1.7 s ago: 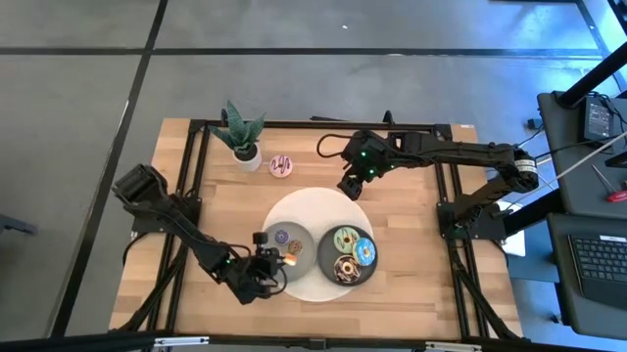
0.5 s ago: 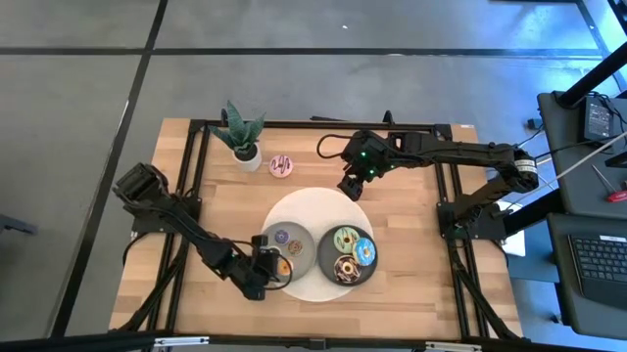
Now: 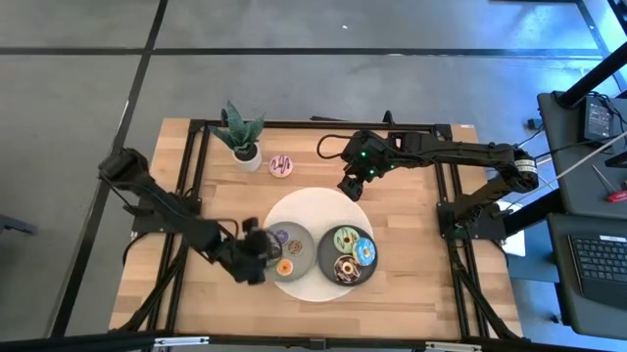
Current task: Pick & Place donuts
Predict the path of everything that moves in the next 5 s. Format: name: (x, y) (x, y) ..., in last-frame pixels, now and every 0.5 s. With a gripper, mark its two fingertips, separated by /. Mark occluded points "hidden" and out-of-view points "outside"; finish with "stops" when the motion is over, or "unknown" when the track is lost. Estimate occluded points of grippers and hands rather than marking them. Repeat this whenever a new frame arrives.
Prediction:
pink striped donut: (280, 166) (280, 166) (280, 166) (280, 166) (280, 166) (280, 166) (280, 166) (280, 166) hidden hidden (316, 199)
robot's left gripper: (275, 247)/(277, 257) (282, 219)/(286, 226) (277, 169)/(284, 173) (284, 168)/(292, 174) (280, 160)/(291, 168) (276, 168)/(282, 183) (282, 168)/(285, 182) (280, 165)/(283, 176) (284, 170)/(285, 176) (312, 178)/(311, 184) (317, 206)/(315, 211)
robot's right gripper: (339, 187)/(346, 174) (340, 185)/(348, 172) (341, 178)/(351, 166) (341, 177)/(351, 164) (342, 174)/(352, 161) (341, 169)/(350, 156) (340, 169)/(350, 156) (341, 167)/(351, 154) (341, 166)/(351, 154) (349, 172)/(360, 160) (341, 186)/(352, 177)

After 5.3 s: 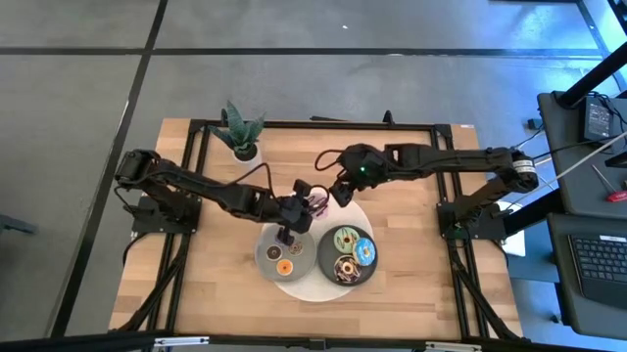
pink striped donut: (316, 204) (316, 204) (315, 203) (315, 203) (316, 202) (316, 205) (322, 224) (330, 248) (330, 254) stops
robot's left gripper: (317, 210)/(315, 216) (316, 212)/(314, 217) (316, 210)/(315, 215) (317, 209)/(315, 215) (317, 209)/(315, 215) (311, 203)/(308, 216) (297, 204)/(297, 218) stops
robot's right gripper: (329, 190)/(339, 180) (321, 205)/(332, 196) (319, 212)/(330, 203) (319, 210)/(327, 203) (320, 207)/(324, 204) (322, 205)/(326, 202) (331, 225)/(333, 220) (335, 249)/(339, 245) (332, 252)/(336, 249) (333, 254)/(337, 249) (333, 252)/(342, 243)

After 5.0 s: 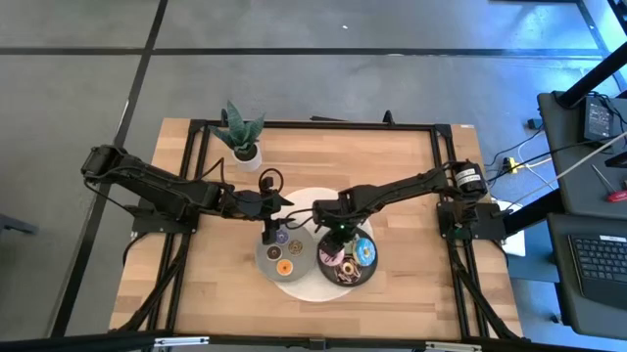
robot's left gripper: (294, 205)/(295, 219) (292, 202)/(293, 215) (263, 177)/(265, 190) (243, 165)/(245, 174) (242, 170)/(243, 180) stops
robot's right gripper: (333, 252)/(342, 243) (341, 232)/(348, 221) (352, 201)/(356, 187) (373, 200)/(373, 186) (388, 197)/(386, 185) (391, 193)/(389, 180) (388, 193)/(386, 181) (391, 186)/(391, 174) (391, 182)/(392, 171) (396, 181)/(398, 170) (394, 178)/(398, 168)

